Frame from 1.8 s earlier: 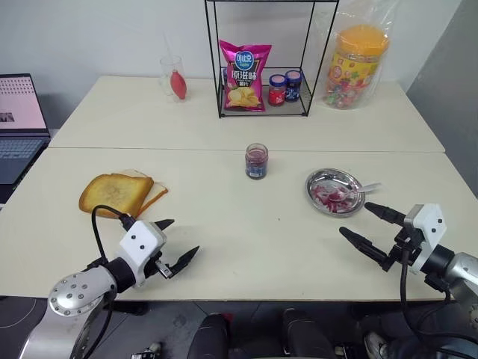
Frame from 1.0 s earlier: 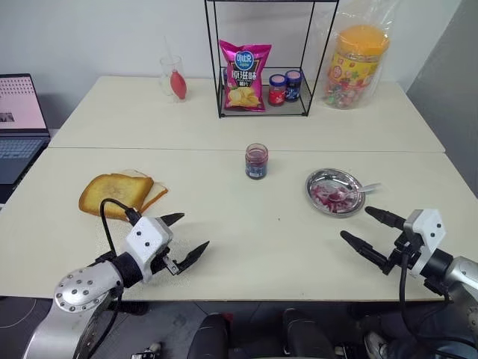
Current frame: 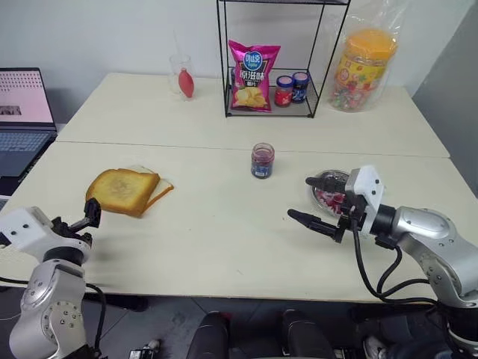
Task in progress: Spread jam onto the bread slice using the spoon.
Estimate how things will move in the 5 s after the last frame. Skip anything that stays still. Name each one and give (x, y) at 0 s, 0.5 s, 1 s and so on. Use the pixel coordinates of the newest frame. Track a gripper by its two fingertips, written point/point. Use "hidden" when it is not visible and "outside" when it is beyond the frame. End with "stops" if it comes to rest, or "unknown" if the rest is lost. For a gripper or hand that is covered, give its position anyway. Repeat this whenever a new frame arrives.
toasted bread slice: (122, 191) (119, 192) (120, 192) (151, 189) (202, 185) (241, 205) (244, 215) (247, 224) (252, 228) (248, 228) (248, 228)
left gripper: (56, 222)/(93, 200) (99, 213)/(115, 195) (107, 203)/(114, 197) (138, 192)/(141, 193) (185, 182)/(184, 185) (218, 195)/(219, 201) (208, 200)/(215, 208) (198, 205)/(212, 216) (220, 190)/(234, 222) (255, 191)/(264, 235) (258, 191)/(267, 233)
right gripper: (305, 180)/(288, 212) (298, 184)/(285, 220) (297, 184)/(284, 220) (305, 186)/(291, 221) (317, 188)/(303, 223) (328, 195)/(313, 229) (329, 201)/(314, 235) (330, 207)/(315, 242) (387, 164)/(355, 184) (382, 169)/(387, 185) (371, 170)/(374, 181)

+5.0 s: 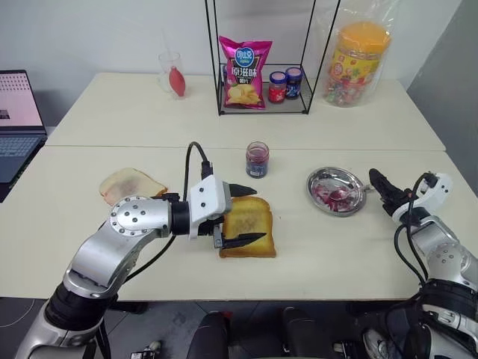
metal spoon: (354, 191) (352, 179) (351, 166) (333, 142) (277, 121) (261, 138) (256, 150) (253, 147) (254, 142) stops
left gripper: (258, 191)/(267, 233) (244, 185)/(257, 223) (231, 178)/(248, 213) (212, 168)/(235, 197) (188, 156)/(219, 177) (186, 154)/(217, 174) (186, 156)/(217, 175) (187, 159)/(217, 178) (187, 159)/(217, 178) (189, 159)/(218, 179) (191, 159)/(220, 179)
right gripper: (371, 170)/(374, 181) (372, 154)/(374, 165) (372, 138)/(374, 149) (354, 108)/(356, 121) (283, 85)/(287, 97) (256, 110)/(262, 120) (247, 126)/(254, 135) (248, 121)/(255, 130) (252, 114)/(258, 125) (255, 115)/(260, 126) (261, 110)/(265, 122)

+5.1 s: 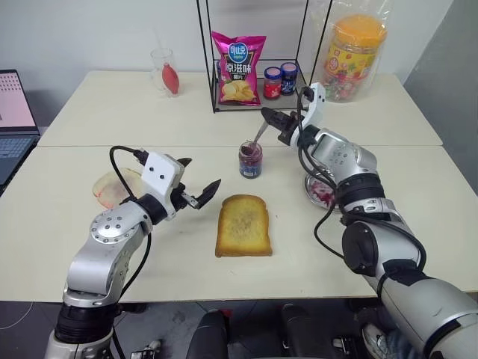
metal spoon: (256, 138) (257, 139) (258, 140) (262, 137) (262, 133) (255, 133) (242, 172) (240, 200) (249, 200) (249, 201) (241, 213)
left gripper: (192, 159)/(221, 179) (193, 159)/(222, 179) (192, 160)/(220, 180) (194, 160)/(222, 181) (195, 158)/(223, 181) (193, 167)/(219, 193) (189, 203)/(210, 235) (192, 211)/(212, 244) (197, 214)/(215, 249) (198, 215)/(216, 250) (193, 215)/(212, 249)
right gripper: (262, 108)/(267, 120) (264, 109)/(269, 121) (268, 111)/(273, 123) (274, 107)/(278, 119) (277, 103)/(280, 115) (270, 99)/(274, 112) (251, 135)/(258, 146) (241, 167)/(249, 178) (243, 173)/(251, 183) (247, 171)/(255, 181) (242, 181)/(249, 192)

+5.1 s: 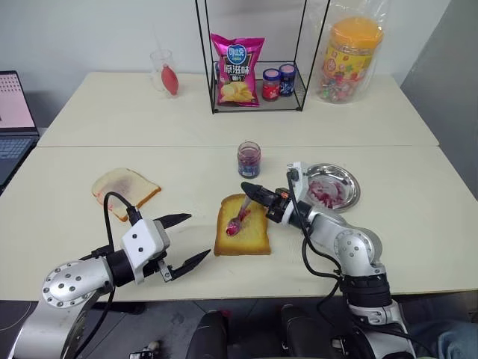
metal spoon: (239, 215) (252, 207) (249, 205) (242, 214) (259, 217) (240, 216) (255, 221) (269, 192) (336, 173) (344, 180) (343, 183)
left gripper: (192, 215)/(211, 249) (194, 214)/(213, 248) (194, 216)/(213, 251) (193, 221)/(212, 255) (195, 222)/(213, 257) (195, 221)/(212, 255) (192, 223)/(211, 258) (198, 208)/(214, 246) (255, 186)/(264, 230) (270, 182)/(280, 223) (276, 178)/(287, 219)
right gripper: (241, 184)/(248, 194) (259, 176)/(264, 188) (257, 172)/(263, 184) (247, 182)/(254, 193) (267, 186)/(274, 198) (248, 185)/(255, 196) (261, 192)/(268, 203) (282, 159)/(288, 172) (357, 146)/(359, 159) (364, 158)/(366, 171) (363, 156)/(372, 180)

